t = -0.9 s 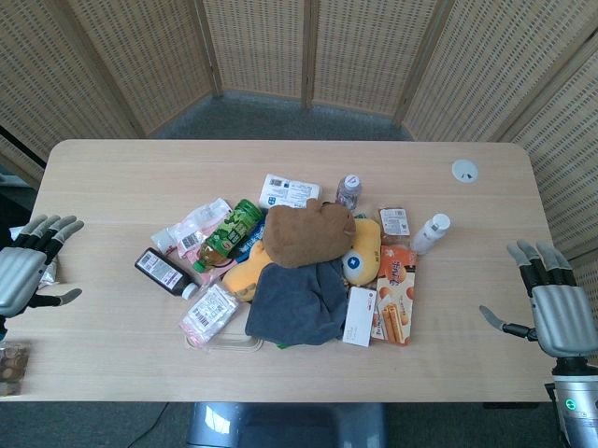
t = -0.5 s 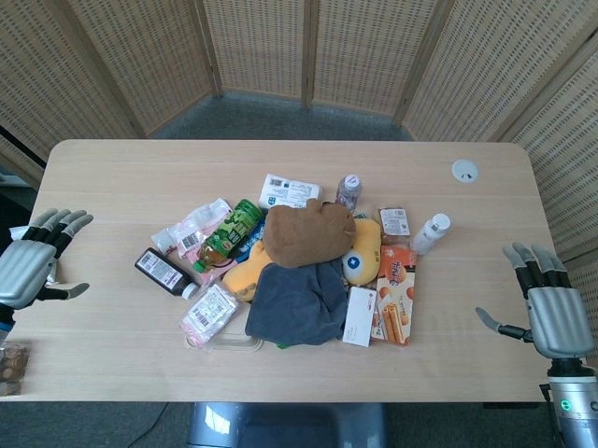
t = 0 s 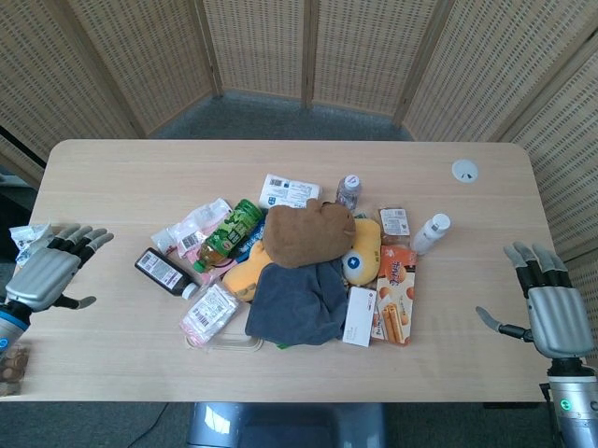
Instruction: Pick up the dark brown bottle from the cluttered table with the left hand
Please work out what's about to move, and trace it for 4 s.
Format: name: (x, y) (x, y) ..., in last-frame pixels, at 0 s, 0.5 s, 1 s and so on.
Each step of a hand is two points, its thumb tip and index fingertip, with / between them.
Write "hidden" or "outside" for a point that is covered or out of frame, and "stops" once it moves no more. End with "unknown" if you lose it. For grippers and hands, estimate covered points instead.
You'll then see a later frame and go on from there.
dark brown bottle with white cap: (165, 273) (165, 273) (165, 273) (166, 274) (163, 287) (162, 297) (162, 296) (148, 265) (144, 208)
left robot hand: (95, 299)/(113, 235) (109, 316)/(130, 259) (143, 301)/(165, 248) (158, 301)/(182, 253) (149, 315)/(174, 268) (150, 320)/(169, 277) (153, 312)/(169, 277) (146, 281)/(154, 247) (149, 226)/(149, 190)
right robot hand: (477, 307)/(505, 246) (481, 310)/(510, 250) (497, 313)/(531, 253) (502, 313)/(536, 253) (502, 313)/(536, 253) (503, 314)/(539, 255) (505, 313)/(541, 254) (499, 313)/(533, 254) (498, 316)/(532, 258)

